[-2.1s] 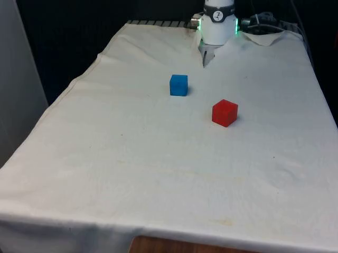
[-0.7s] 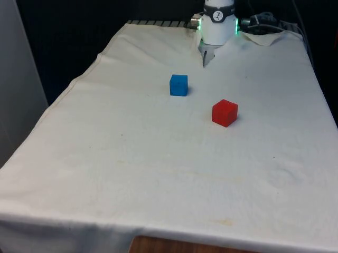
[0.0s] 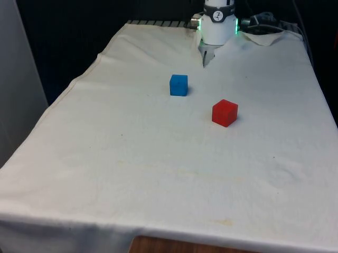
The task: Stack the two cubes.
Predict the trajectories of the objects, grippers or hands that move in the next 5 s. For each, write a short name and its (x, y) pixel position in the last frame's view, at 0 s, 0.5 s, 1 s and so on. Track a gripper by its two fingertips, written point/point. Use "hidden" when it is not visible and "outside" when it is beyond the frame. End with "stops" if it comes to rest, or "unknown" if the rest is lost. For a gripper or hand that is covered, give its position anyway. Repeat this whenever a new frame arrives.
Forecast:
black two-finger gripper: outside (187, 4)/(223, 7) (186, 17)/(223, 20) (186, 24)/(222, 27) (184, 31)/(218, 33) (179, 41)/(211, 43) (172, 52)/(203, 55) (170, 56)/(200, 59) (168, 61)/(198, 64) (166, 67)/(197, 69) (162, 71)/(192, 72)

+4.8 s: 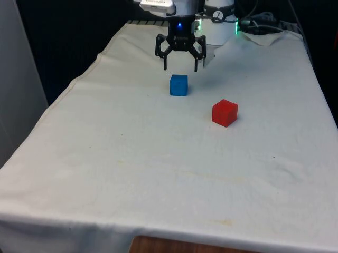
blue cube: (178, 85) (178, 85) (178, 85) (178, 85) (178, 85) (178, 85) (178, 85) (177, 85) (176, 85) (175, 83) (175, 77)
black two-finger gripper: (165, 70)/(196, 72) (157, 71)/(187, 73) (159, 73)/(189, 74) (162, 73)/(191, 74) (166, 74)/(195, 75) (168, 78)/(198, 79) (164, 81)/(193, 83) (165, 84)/(190, 86) (166, 87)/(187, 88) (165, 86)/(185, 88) (165, 80)/(185, 81)

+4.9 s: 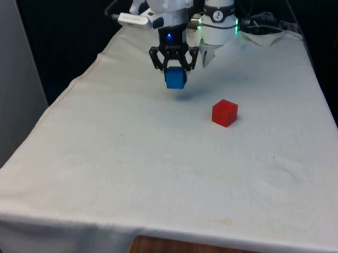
blue cube: (175, 78) (175, 74) (179, 73) (190, 75) (202, 76) (215, 78) (232, 81) (236, 86) (232, 92) (231, 96) (231, 98)
black two-finger gripper: (165, 81)/(185, 82) (165, 77)/(185, 78) (168, 77)/(189, 78) (179, 79)/(201, 80) (191, 81)/(213, 82) (203, 83)/(226, 84) (219, 87)/(243, 86) (224, 92)/(247, 91) (220, 98)/(243, 97) (217, 101)/(243, 100) (214, 101)/(247, 100)

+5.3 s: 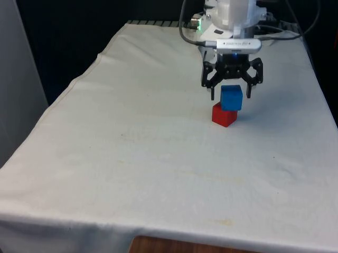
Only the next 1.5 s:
black two-finger gripper: (213, 100)/(249, 98) (213, 83)/(250, 81) (211, 69)/(250, 67) (213, 59)/(252, 57)

